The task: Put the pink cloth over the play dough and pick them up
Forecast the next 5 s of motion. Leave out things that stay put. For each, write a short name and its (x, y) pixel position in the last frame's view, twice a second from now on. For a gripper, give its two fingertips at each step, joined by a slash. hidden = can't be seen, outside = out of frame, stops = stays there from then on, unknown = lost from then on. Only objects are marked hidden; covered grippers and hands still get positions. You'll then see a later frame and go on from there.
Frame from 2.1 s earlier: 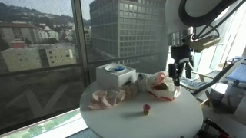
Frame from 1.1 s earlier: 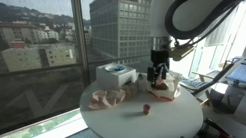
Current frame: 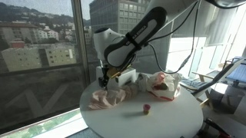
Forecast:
pink cloth: (107, 99) (107, 99) (107, 99) (107, 100) (114, 102) (129, 100) (143, 103) (150, 108) stops
gripper: (117, 82)/(107, 89) (115, 87)/(106, 93) (121, 93)/(112, 98) (120, 97)/(115, 101) (126, 98)/(125, 99) (134, 87)/(133, 88) (149, 83)/(148, 84) (156, 83)/(148, 88) (146, 86)/(133, 90) (152, 98)/(139, 100) (152, 103)/(140, 106)

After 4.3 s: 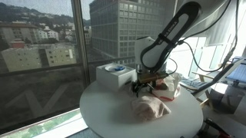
pink cloth: (150, 108) (150, 108) (150, 109) (151, 109) (150, 107) (147, 99) (143, 80) (143, 79) (143, 77) (143, 88) (144, 104)
gripper: (150, 93)/(138, 97) (151, 101)/(139, 103) (154, 105)/(142, 108) (152, 108)/(143, 110) (153, 107)/(146, 109) (150, 91)/(142, 93) (149, 66)/(141, 68) (160, 37)/(152, 41) (155, 43)/(147, 47) (147, 76)/(141, 81) (147, 91)/(141, 97)

